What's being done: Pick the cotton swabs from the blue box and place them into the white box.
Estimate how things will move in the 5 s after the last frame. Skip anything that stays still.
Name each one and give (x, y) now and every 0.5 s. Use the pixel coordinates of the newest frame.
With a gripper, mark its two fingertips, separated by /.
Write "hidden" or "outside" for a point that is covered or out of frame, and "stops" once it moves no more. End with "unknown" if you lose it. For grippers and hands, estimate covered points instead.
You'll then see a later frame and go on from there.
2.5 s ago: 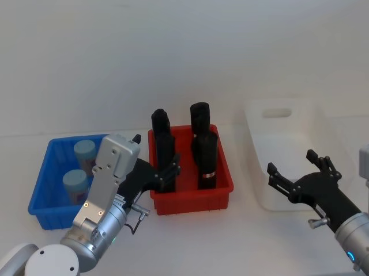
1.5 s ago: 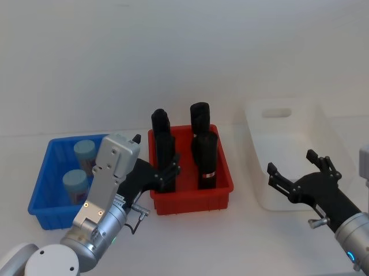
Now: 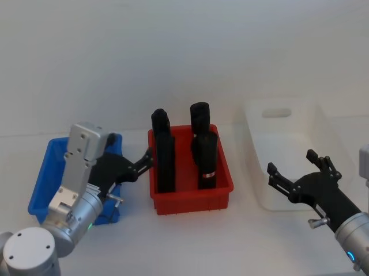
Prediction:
cotton swab jar with light blue lid: hidden (77, 187) (77, 187) (77, 187) (78, 183) (80, 177) (88, 167) (106, 150) (132, 140) (160, 139) (186, 142)
robot's left gripper: (113, 139)/(149, 152) (84, 145)/(119, 153) (64, 156)/(98, 162) (57, 167)/(90, 171) (58, 174)/(88, 178) (65, 171)/(87, 173) (72, 148)/(95, 153) (92, 129)/(114, 138) (123, 117)/(142, 131) (162, 114)/(178, 132) (183, 116)/(198, 134)

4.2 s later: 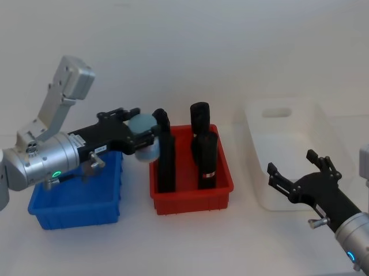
cotton swab jar with light blue lid: (145, 137) (171, 140) (189, 142) (193, 143) (194, 143) (194, 143) (194, 143) (194, 143) (196, 140) (218, 134) (256, 126)
robot's left gripper: (136, 115)/(154, 130) (174, 115)/(189, 133) (187, 116)/(201, 135) (191, 116)/(205, 135) (192, 116)/(206, 136) (192, 116)/(207, 135) (192, 116)/(207, 136) (192, 116)/(206, 135) (189, 113)/(209, 140) stops
robot's right gripper: (270, 167)/(307, 153) (270, 167)/(307, 153) (264, 168)/(301, 153) (238, 175)/(272, 153) (212, 181)/(241, 152) (201, 174)/(229, 145) (188, 166)/(215, 137) (183, 155)/(201, 136) (183, 151)/(200, 133) (201, 145)/(220, 130) (243, 134)/(264, 123)

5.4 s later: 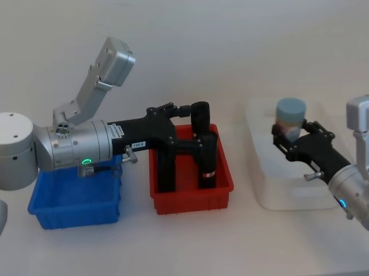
cotton swab jar with light blue lid: (289, 121) (304, 128) (302, 145) (299, 182) stops
robot's left gripper: (188, 112)/(209, 141) (188, 112)/(209, 141) (188, 112)/(209, 141) (188, 112)/(209, 141) (188, 112)/(209, 141) (188, 113)/(209, 141) (181, 118)/(206, 145) (172, 123)/(200, 148) (161, 128)/(193, 151) (148, 135)/(184, 155) (138, 140)/(176, 157)
robot's right gripper: (274, 128)/(296, 120) (291, 135)/(312, 130) (290, 143)/(311, 138) (285, 142)/(317, 136) (292, 126)/(326, 120) (296, 121)/(331, 114) (290, 133)/(326, 125) (281, 149)/(318, 138) (271, 165)/(309, 152) stops

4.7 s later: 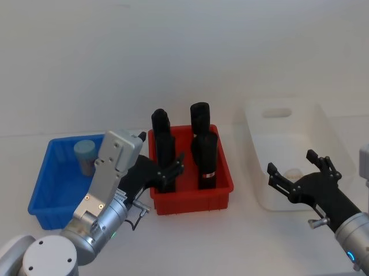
black folded umbrella: (207, 160) (207, 160) (207, 160) (207, 160) (207, 160) (207, 160) (207, 160) (207, 159) (211, 149) (234, 130) (270, 115)
robot's right gripper: (270, 167)/(307, 153) (270, 167)/(307, 153) (263, 163)/(299, 149) (246, 159)/(279, 143) (223, 159)/(252, 141) (204, 159)/(229, 140) (193, 158)/(215, 140) (192, 152)/(205, 142) (197, 139)/(209, 130) (220, 111)/(234, 103) (259, 93)/(275, 87)

